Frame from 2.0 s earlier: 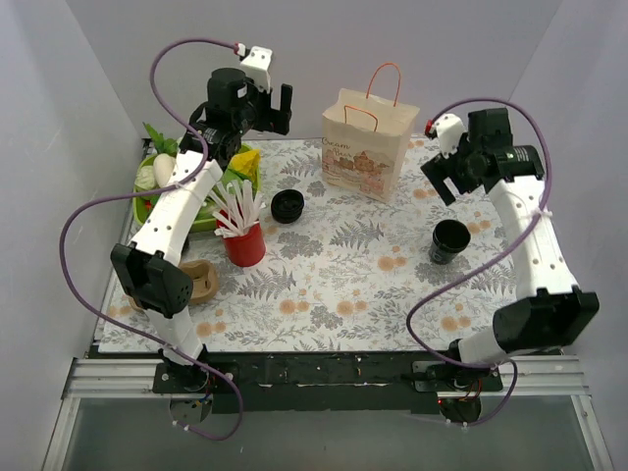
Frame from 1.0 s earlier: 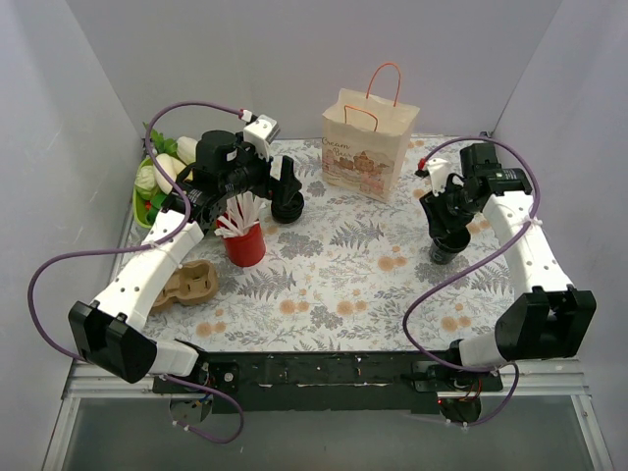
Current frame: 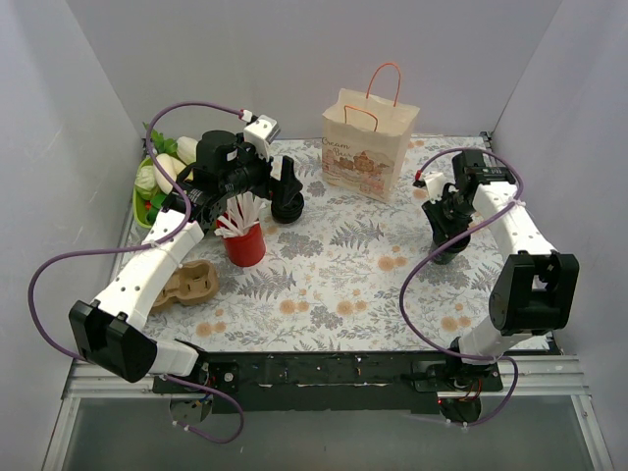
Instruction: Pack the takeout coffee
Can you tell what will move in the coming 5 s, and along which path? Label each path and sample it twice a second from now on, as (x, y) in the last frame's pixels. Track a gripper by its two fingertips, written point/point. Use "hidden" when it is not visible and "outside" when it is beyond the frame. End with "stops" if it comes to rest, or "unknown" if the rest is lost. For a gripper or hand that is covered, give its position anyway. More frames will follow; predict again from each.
dark translucent coffee cup: (448, 240) (449, 240) (450, 240) (451, 241) (443, 243) (443, 244) (443, 244) (443, 244) (443, 244) (446, 239) (455, 225)
robot's right gripper: (437, 243)/(441, 240) (439, 242)/(440, 241) (439, 238)/(441, 237) (444, 232)/(444, 232) (444, 230)/(445, 229) (432, 242)/(441, 235) (432, 244)/(437, 241) (431, 245)/(435, 242) (433, 244)/(433, 244) (439, 238)/(439, 238) (447, 231)/(447, 231)

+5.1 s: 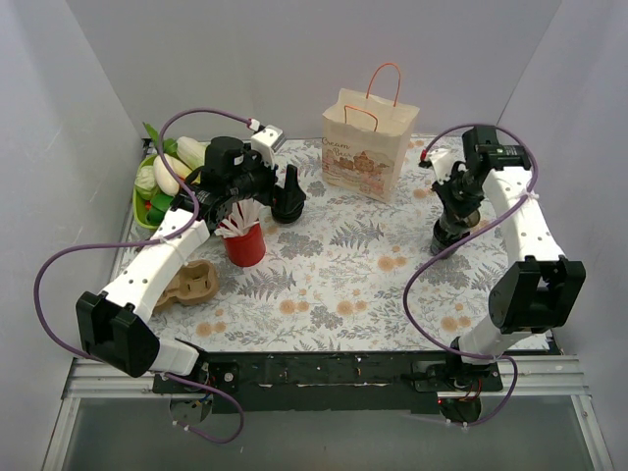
dark translucent coffee cup: (457, 222) (450, 202) (373, 258) (369, 264) stops
stack of dark cups: (448, 236) (448, 232) (448, 232) (448, 232) (448, 232) (448, 232) (448, 232) (451, 232) (470, 227) (487, 231) (487, 231)
robot's left gripper: (278, 180)/(306, 196) (278, 180)/(307, 196) (278, 174)/(307, 190) (277, 174)/(306, 190) (279, 176)/(308, 191) (282, 176)/(310, 190) (282, 175)/(310, 190) (282, 175)/(310, 190) (282, 175)/(311, 190) (285, 173)/(312, 190) (298, 175)/(322, 189)
robot's right gripper: (450, 220)/(450, 220) (447, 195)/(447, 195) (372, 266)/(372, 266) (371, 278)/(370, 274) (409, 234)/(413, 225) (442, 230)/(454, 221) (436, 231)/(448, 223) (437, 238)/(447, 231) (467, 239)/(475, 235) (473, 231)/(488, 226) (471, 198)/(485, 192)

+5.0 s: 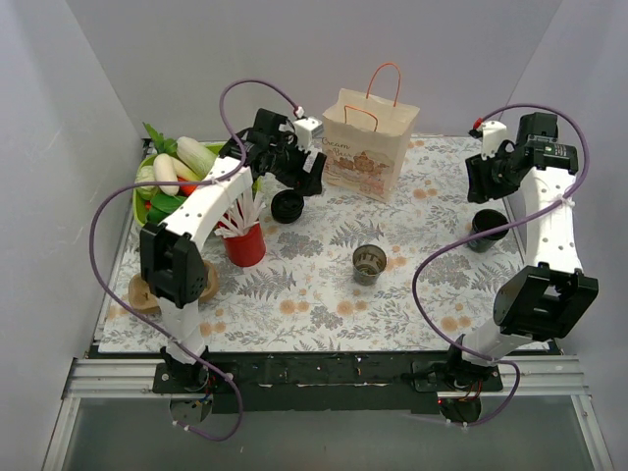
black cup lid: (287, 203) (287, 203) (287, 203) (287, 203) (287, 203) (290, 203) (306, 204) (321, 205) (329, 212) (330, 214) (335, 220)
robot's left gripper: (298, 177)/(321, 191) (286, 199)/(308, 211) (289, 198)/(305, 208) (292, 203)/(304, 211) (296, 206)/(302, 210) (298, 207)/(299, 208) (312, 194)/(313, 195) (327, 202)/(328, 203) (329, 225)/(329, 226) stops
robot's right gripper: (469, 198)/(484, 193) (453, 204)/(466, 198) (446, 204)/(458, 198) (443, 205)/(455, 199) (442, 206)/(454, 199) (439, 206)/(450, 200) (425, 205)/(435, 195) (367, 217)/(369, 199) (334, 227)/(330, 211) (337, 229)/(333, 220) (335, 223)/(335, 223)

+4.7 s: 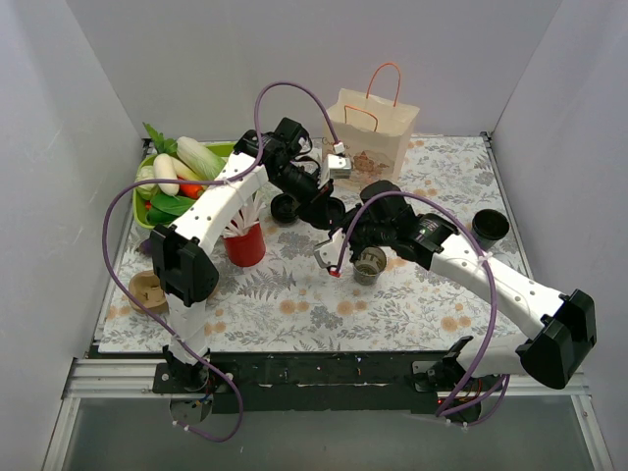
black cup lid: (330, 213) (339, 226) (366, 227) (371, 244) (371, 249) (374, 253) (376, 254) (376, 256) (373, 257) stops
robot's left gripper: (329, 227)/(329, 228) (323, 213)/(329, 231) (318, 188)/(335, 213) (336, 201)/(352, 222) (343, 213)/(359, 229) (347, 225)/(362, 238) (349, 237)/(363, 248) (351, 251)/(362, 259) (353, 254)/(363, 261) stops
robot's right gripper: (335, 223)/(334, 220) (341, 232)/(341, 232) (377, 224)/(377, 224) (381, 237)/(381, 237) (381, 241)/(381, 241) (385, 244)/(385, 244) (386, 244)/(386, 244) (388, 247)/(388, 247) (388, 250)/(389, 253) stops

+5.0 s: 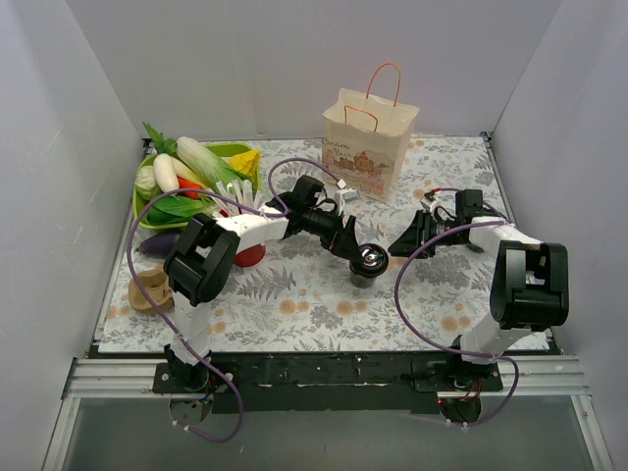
dark translucent coffee cup: (366, 267) (364, 268) (362, 270) (360, 272) (360, 272) (359, 272) (356, 274) (351, 276) stops
black cup lid: (369, 259) (367, 261) (365, 263) (363, 264) (362, 264) (362, 264) (359, 264) (354, 268) (353, 268) (350, 268) (348, 272)
robot's left gripper: (355, 255)/(364, 261) (355, 254)/(364, 261) (354, 256)/(363, 263) (351, 257)/(362, 265) (350, 255)/(362, 265) (349, 254)/(361, 265) (345, 251)/(358, 263) (340, 255)/(352, 269) (338, 252)/(351, 268) (334, 250)/(348, 268) (333, 254)/(343, 275)
robot's right gripper: (388, 249)/(391, 252) (382, 248)/(386, 250) (378, 248)/(382, 249) (375, 249)/(379, 250) (373, 249)/(378, 250) (372, 249)/(377, 249) (371, 250)/(376, 250) (366, 253)/(372, 252) (364, 252)/(370, 251) stops

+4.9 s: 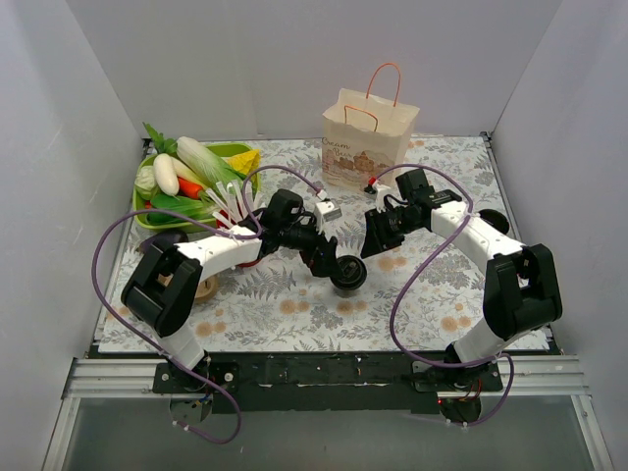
robot's left gripper: (333, 253)/(344, 274) (333, 254)/(344, 275) (333, 255)/(344, 276) (335, 256)/(345, 276) (339, 260)/(347, 276) (342, 264)/(348, 279) (340, 265)/(345, 283) (337, 256)/(344, 277) (330, 266)/(339, 283) (327, 264)/(339, 277) (317, 260)/(334, 270)
robot's right gripper: (362, 255)/(367, 253) (362, 256)/(369, 253) (352, 257)/(360, 252) (350, 263)/(357, 261) (350, 263)/(354, 263) (350, 268)/(352, 268) (347, 270)/(350, 268) (348, 265)/(350, 263) stops

